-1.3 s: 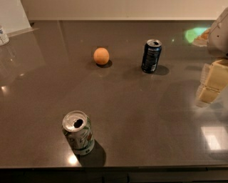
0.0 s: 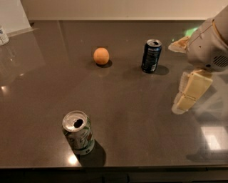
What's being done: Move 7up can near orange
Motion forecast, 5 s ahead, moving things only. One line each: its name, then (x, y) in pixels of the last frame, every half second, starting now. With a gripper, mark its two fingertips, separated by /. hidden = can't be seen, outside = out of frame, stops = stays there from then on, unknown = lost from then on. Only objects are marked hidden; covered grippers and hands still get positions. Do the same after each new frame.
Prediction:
green 7up can: (79, 133) (79, 133) (79, 133) (79, 133) (79, 133) (79, 133) (79, 133) (78, 132) (77, 128) (83, 113) (93, 91)
robot gripper: (169, 48)/(176, 112) (140, 59)/(147, 121) (119, 72)/(126, 133) (107, 82)/(115, 143) (102, 85)/(111, 148) (88, 89)/(98, 155) (78, 96)/(86, 154) (71, 106)/(76, 149) (69, 110)/(71, 141) (76, 96)/(75, 124) (87, 76)/(84, 100)

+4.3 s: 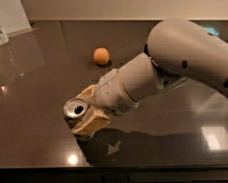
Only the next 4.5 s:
green 7up can: (79, 120) (89, 99) (101, 83) (110, 70) (113, 61) (116, 55) (118, 57) (118, 58) (117, 60) (117, 60)
robot gripper: (72, 103)/(73, 132) (83, 83)/(81, 108) (96, 69)/(92, 90) (107, 58)/(102, 75) (111, 49)/(105, 65) (114, 44)/(107, 58) (116, 45)/(109, 59) (114, 45)/(107, 63) (112, 44)/(105, 68) (111, 44)/(104, 71)

